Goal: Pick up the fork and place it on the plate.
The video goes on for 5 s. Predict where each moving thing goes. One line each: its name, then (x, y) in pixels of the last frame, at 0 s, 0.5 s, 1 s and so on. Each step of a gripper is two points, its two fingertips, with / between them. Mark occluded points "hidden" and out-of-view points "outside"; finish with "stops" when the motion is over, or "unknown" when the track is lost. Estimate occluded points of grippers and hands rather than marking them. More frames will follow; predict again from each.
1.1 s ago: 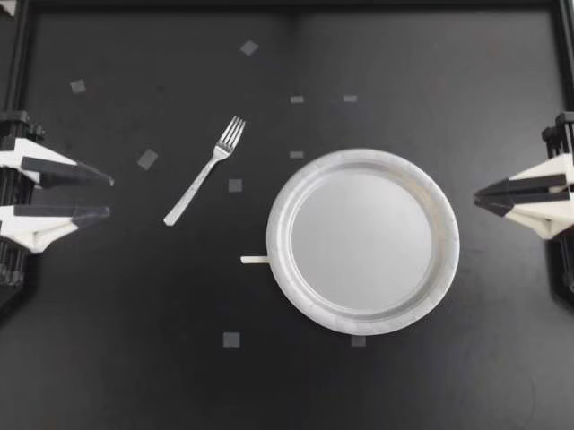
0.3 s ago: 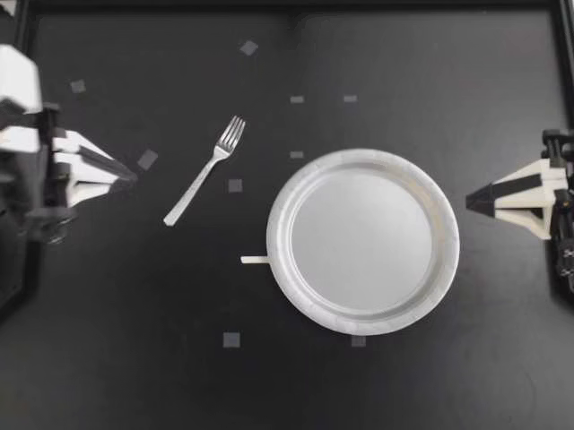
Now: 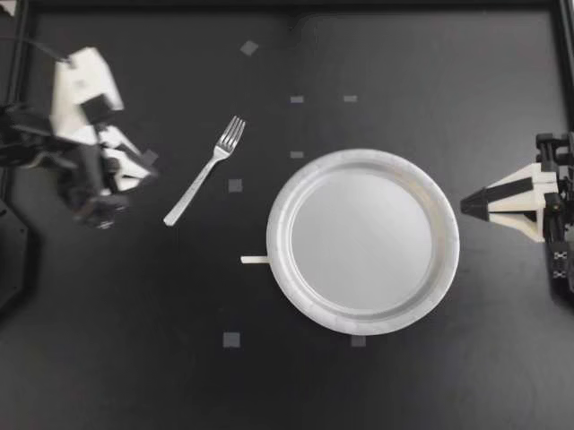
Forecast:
silver fork: (206, 169) (206, 169) (206, 169) (206, 169) (204, 168) (239, 137) (303, 99) (324, 118) (341, 137) (344, 148) (349, 148)
robot's left gripper: (152, 166)/(156, 176) (189, 143)/(208, 179) (196, 137)/(216, 171) (197, 141)/(216, 174) (204, 156)/(207, 161) (247, 105)/(247, 106) (271, 94)/(272, 96) (322, 130)/(322, 132) (325, 146)/(325, 148) (325, 151)/(326, 153) (327, 142)/(329, 175)
robot's right gripper: (473, 202)/(473, 200) (474, 212)/(474, 205) (478, 212)/(478, 205) (479, 214)/(479, 207) (481, 213)/(481, 207) (480, 208)/(479, 188) (426, 218)/(422, 161) (354, 220)/(353, 168) (337, 221)/(336, 170) (335, 206)/(335, 194) (338, 206)/(337, 199)

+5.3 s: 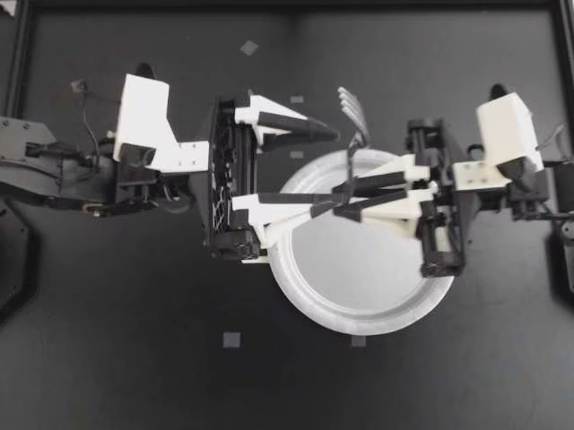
silver fork: (352, 148) (416, 194) (458, 245) (437, 256) (437, 264) (434, 269) (431, 272) stops
robot's left gripper: (323, 124)/(327, 208) (236, 129)/(234, 213) (248, 142)/(247, 223) (246, 143)/(246, 224) (245, 142)/(245, 224) (245, 142)/(245, 224) (244, 144)/(243, 224) (231, 141)/(232, 222) (203, 145)/(200, 226) (221, 157)/(223, 233) (161, 151)/(161, 229)
robot's right gripper: (347, 200)/(347, 193) (460, 248)/(462, 243) (510, 299)/(514, 296) (492, 299)/(495, 294) (499, 308)/(502, 304) (490, 312)/(498, 302) (474, 325)/(496, 296) (428, 296)/(428, 258) (416, 278)/(404, 229) (427, 262)/(418, 214) (473, 237)/(469, 192)

